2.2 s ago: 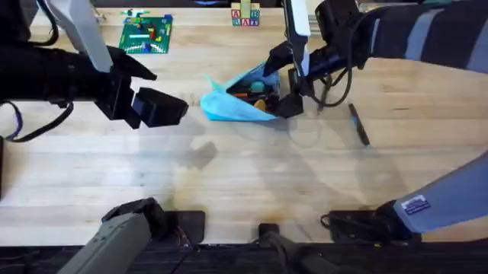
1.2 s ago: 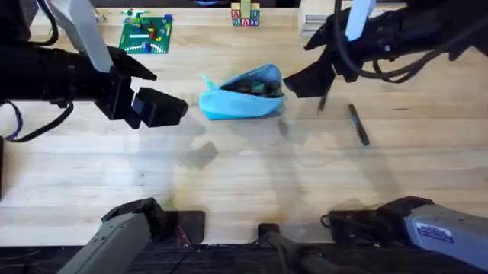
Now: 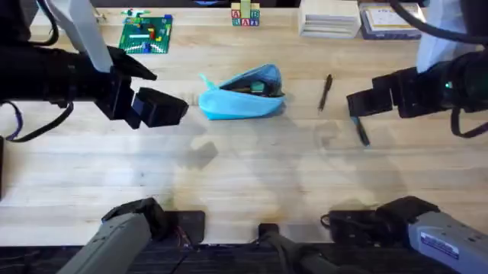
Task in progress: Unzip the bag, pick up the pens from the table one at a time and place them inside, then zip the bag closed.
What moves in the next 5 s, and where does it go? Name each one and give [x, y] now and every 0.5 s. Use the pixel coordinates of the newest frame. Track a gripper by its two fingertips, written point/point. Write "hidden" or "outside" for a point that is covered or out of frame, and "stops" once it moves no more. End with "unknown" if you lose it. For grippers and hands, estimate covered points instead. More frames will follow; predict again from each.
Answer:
black and blue pen: [359, 125] [359, 125] [359, 125] [359, 125] [359, 125] [359, 125] [359, 125] [360, 125] [362, 124] [364, 121] [368, 100]
robot's right gripper: [361, 103]/[412, 92] [385, 105]/[438, 104] [365, 107]/[408, 103] [348, 108]/[384, 102] [351, 114]/[385, 108] [345, 115]/[377, 109] [342, 116]/[372, 110] [353, 112]/[361, 110] [357, 110]/[358, 110] [363, 106]/[363, 106] [369, 86]/[370, 86]

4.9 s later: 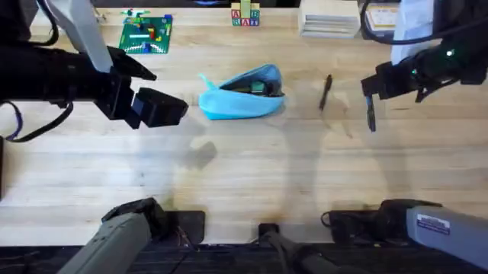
black and blue pen: [370, 105] [361, 80] [352, 56] [313, 49] [282, 52] [263, 67] [257, 81] [255, 84] [253, 88] hidden hidden
robot's right gripper: [369, 89]/[369, 89] [374, 63]/[375, 63] [347, 35]/[348, 35] [306, 37]/[306, 36] [275, 50]/[275, 50] [253, 63]/[254, 63] [249, 79]/[249, 79] [247, 91]/[250, 71] [245, 96]/[251, 61] [264, 62]/[285, 24] [291, 69]/[327, 50]

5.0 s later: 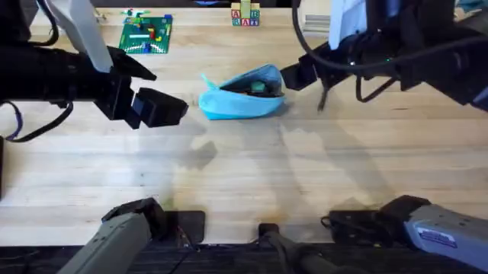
robot's right gripper: [291, 69]/[327, 50] [305, 79]/[345, 68] [325, 84]/[366, 82] [325, 79]/[366, 82] [320, 81]/[356, 89] [313, 85]/[346, 93] [315, 82]/[346, 93] [313, 85]/[343, 96] [316, 87]/[342, 96] [331, 90]/[331, 90] [331, 90]/[331, 90]

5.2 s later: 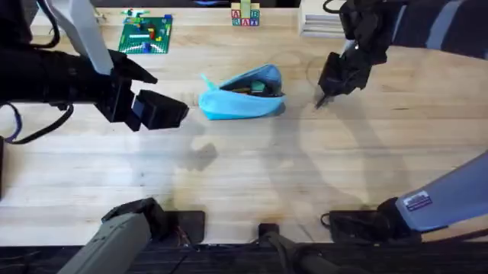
black pen: [328, 93] [341, 68] [353, 47] [330, 45] [295, 58] [265, 73] [246, 86] [246, 90] [246, 91] stops
robot's right gripper: [330, 90]/[330, 90] [345, 58]/[345, 58] [365, 31]/[365, 31] [321, 36]/[321, 36] [277, 59]/[277, 59] [255, 65]/[255, 65] [249, 84]/[249, 84] [249, 84]/[249, 84] [250, 88]/[250, 88] [250, 93]/[250, 93] [252, 109]/[245, 78]

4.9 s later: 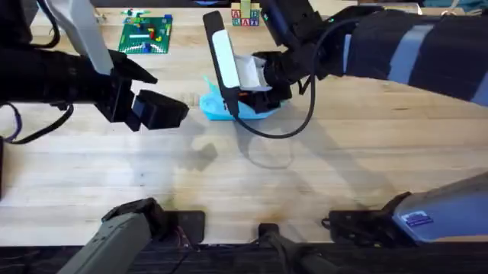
robot's left gripper: [157, 80]/[188, 103] [157, 80]/[188, 103] [157, 80]/[188, 103] [157, 80]/[188, 103] [157, 80]/[188, 103] [157, 80]/[188, 103] [157, 80]/[188, 103] [157, 79]/[188, 103] [157, 79]/[188, 103] [157, 79]/[188, 103] [146, 68]/[177, 95]
robot's right gripper: [250, 101]/[247, 86] [252, 110]/[244, 75] [255, 96]/[255, 56] [258, 84]/[285, 49] [271, 83]/[306, 54] [274, 87]/[309, 59] stops

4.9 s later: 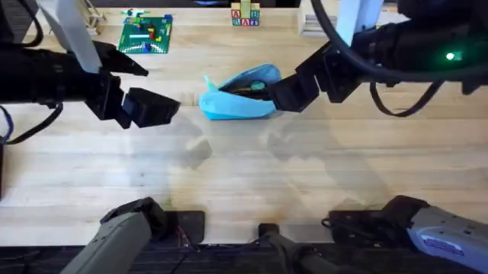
robot's left gripper: [148, 72]/[179, 98] [145, 67]/[171, 92] [151, 72]/[169, 98] [151, 70]/[167, 97] [158, 77]/[170, 111] [160, 83]/[169, 116] stops
robot's right gripper: [273, 86]/[309, 58] [272, 83]/[308, 55] [271, 82]/[307, 54] [268, 75]/[306, 48] [269, 76]/[306, 51] [258, 62]/[296, 38] [226, 63]/[262, 38] [205, 64]/[239, 41] [197, 59]/[232, 40] [196, 71]/[229, 53] [194, 79]/[225, 60]

